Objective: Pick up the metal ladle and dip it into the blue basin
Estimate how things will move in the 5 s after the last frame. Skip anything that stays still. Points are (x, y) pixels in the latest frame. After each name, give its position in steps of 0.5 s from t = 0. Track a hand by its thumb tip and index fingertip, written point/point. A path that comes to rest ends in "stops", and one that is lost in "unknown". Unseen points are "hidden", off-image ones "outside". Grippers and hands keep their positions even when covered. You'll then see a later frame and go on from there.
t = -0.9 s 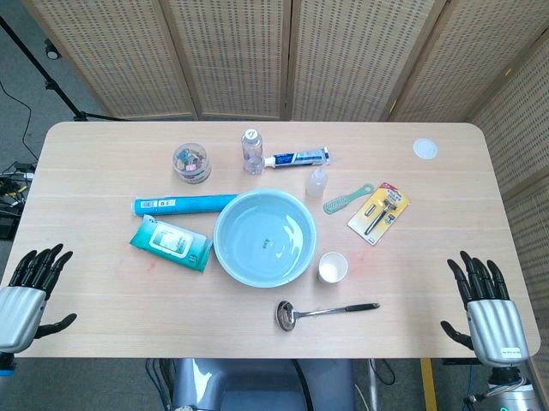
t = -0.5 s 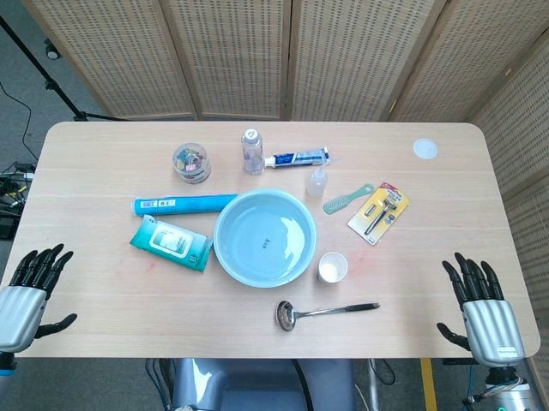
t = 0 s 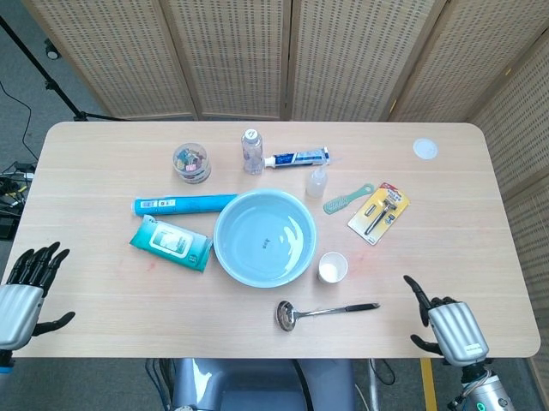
metal ladle with black handle: (324, 313) (324, 313) (324, 313) (324, 313) (324, 313) (328, 319) (326, 318) (321, 311) (313, 267) (309, 222) (309, 209)
left robot hand: (74, 313)/(69, 250) (74, 312)/(68, 248) (71, 310)/(64, 246) (70, 310)/(64, 246) (70, 310)/(63, 245) (70, 309)/(64, 245) (72, 310)/(66, 246) (72, 311)/(66, 246) (72, 310)/(65, 245) (70, 307)/(63, 243) (68, 304)/(59, 240)
right robot hand: (412, 336)/(405, 277) (376, 352)/(360, 313) (342, 335)/(331, 306) (343, 323)/(335, 300) (352, 318)/(345, 300) (352, 314)/(348, 304) (353, 313)/(350, 303) (350, 305)/(347, 295) (341, 260)/(337, 250) (331, 218)/(327, 207) (325, 208)/(321, 194)

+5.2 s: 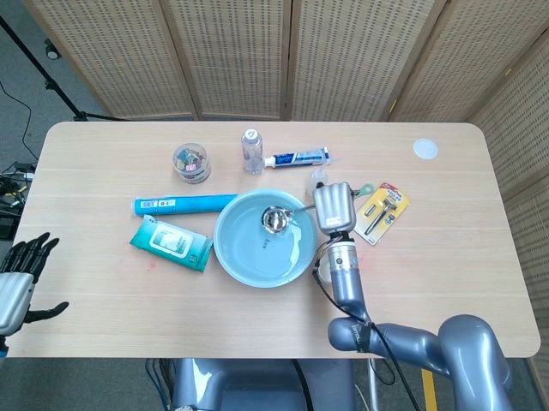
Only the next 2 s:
metal ladle with black handle: (310, 208) (303, 215) (301, 231) (306, 237) (311, 233)
right robot hand: (323, 208)/(319, 193) (314, 215)/(311, 201) (311, 231)/(307, 217) (319, 237)/(316, 222) (323, 230)/(319, 214)

